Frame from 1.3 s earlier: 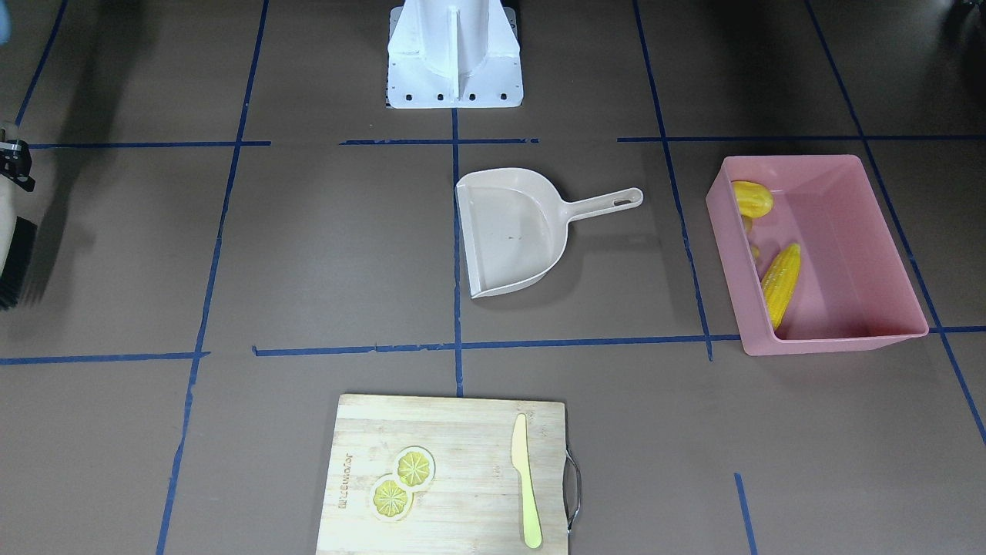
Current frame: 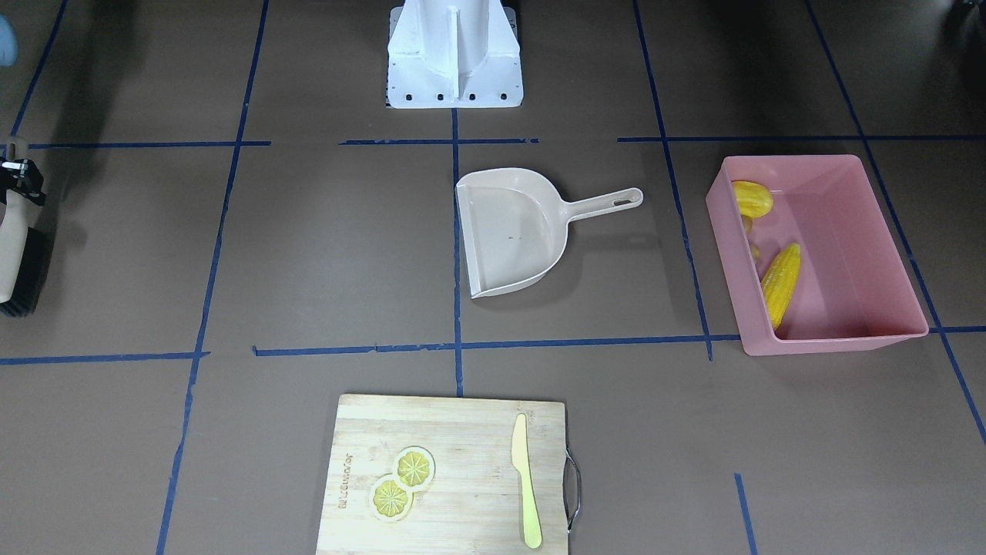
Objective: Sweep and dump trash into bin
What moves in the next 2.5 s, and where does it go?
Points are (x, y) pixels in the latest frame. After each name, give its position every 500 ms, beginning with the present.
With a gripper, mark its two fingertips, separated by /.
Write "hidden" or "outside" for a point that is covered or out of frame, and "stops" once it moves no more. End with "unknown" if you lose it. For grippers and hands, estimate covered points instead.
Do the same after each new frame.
robot's right gripper: (32, 191)/(10, 191) (29, 192)/outside outside outside outside outside

